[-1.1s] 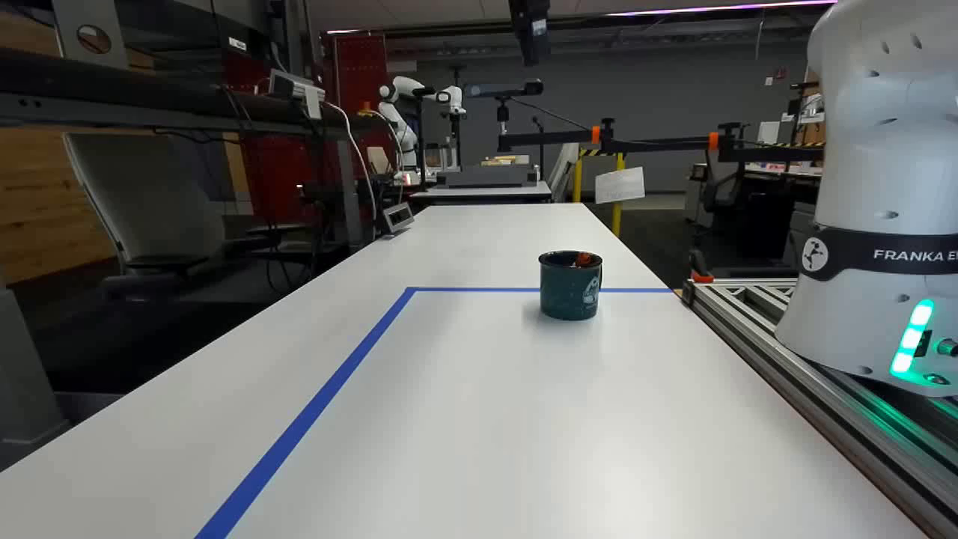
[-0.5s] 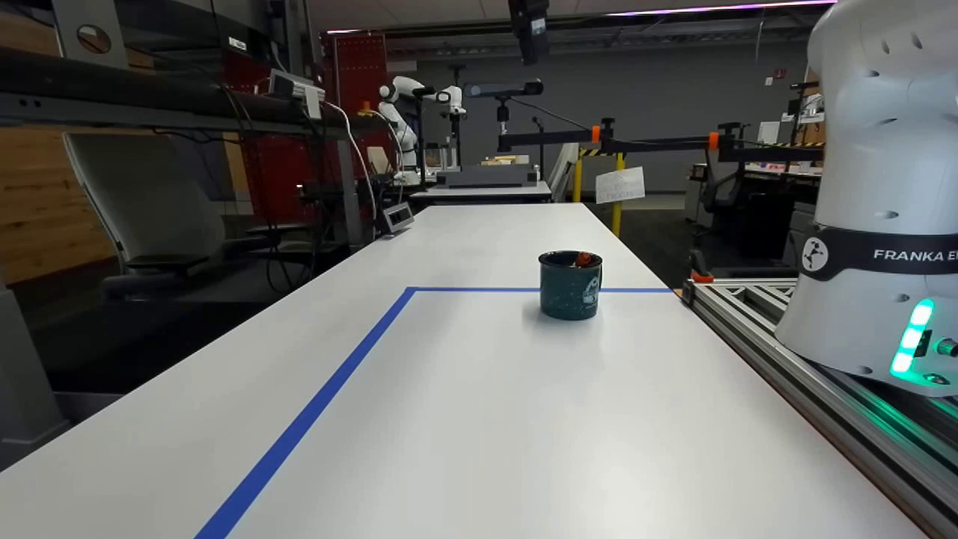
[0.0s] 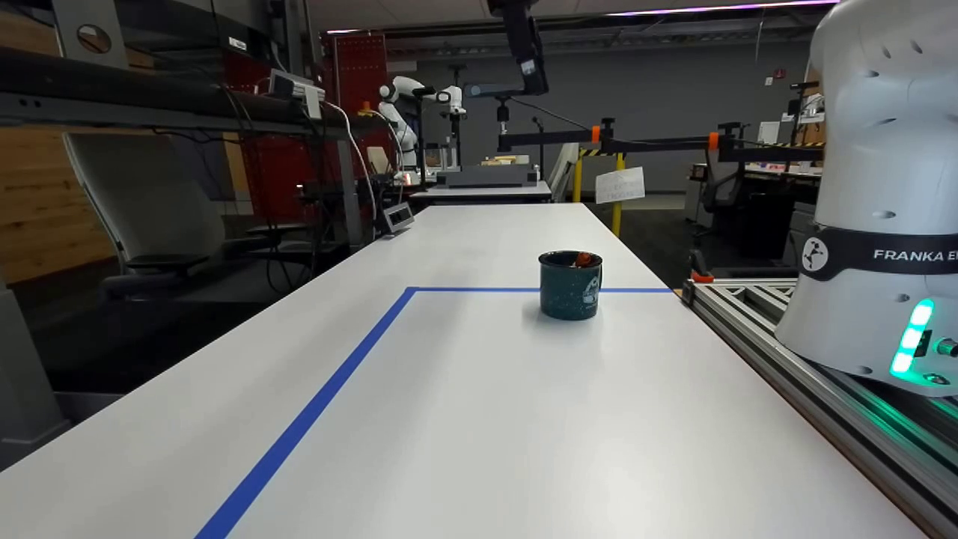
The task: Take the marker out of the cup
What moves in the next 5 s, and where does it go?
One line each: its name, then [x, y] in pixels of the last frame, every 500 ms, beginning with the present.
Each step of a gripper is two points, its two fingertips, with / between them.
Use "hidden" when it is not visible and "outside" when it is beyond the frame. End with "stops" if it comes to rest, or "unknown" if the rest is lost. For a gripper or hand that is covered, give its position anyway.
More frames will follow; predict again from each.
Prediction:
marker with orange cap: [570, 280] [570, 280] [570, 280] [570, 280] [570, 280] [570, 280] [570, 280] [570, 280] [570, 280] [569, 274] [567, 260]
gripper: [542, 94]/[537, 94] [562, 129]/[537, 131] [564, 166]/[524, 166] [562, 200]/[516, 200] [574, 217]/[528, 221] [574, 233]/[549, 236] [573, 243]/[555, 246] [581, 255]/[565, 258] [591, 261]/[569, 266] stops

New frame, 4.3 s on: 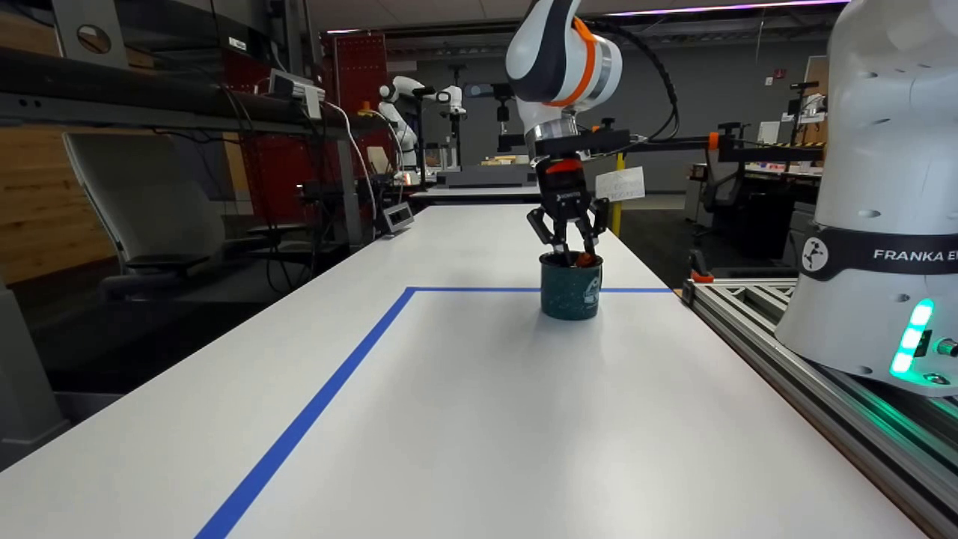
marker with orange cap: [570, 280] [568, 267] [565, 253] [561, 238] [539, 196] [524, 226] [519, 264] [524, 295] [519, 303] [516, 325] [517, 326]
gripper: [592, 262]/[570, 267] [586, 265]/[576, 267] [583, 261]/[573, 263] [574, 224]/[564, 226] [554, 181]/[544, 182] [527, 214]/[516, 213] [529, 261]/[521, 261] [535, 289]/[528, 290] [530, 295]/[524, 296] [537, 298]/[517, 302] [526, 289]/[502, 298]

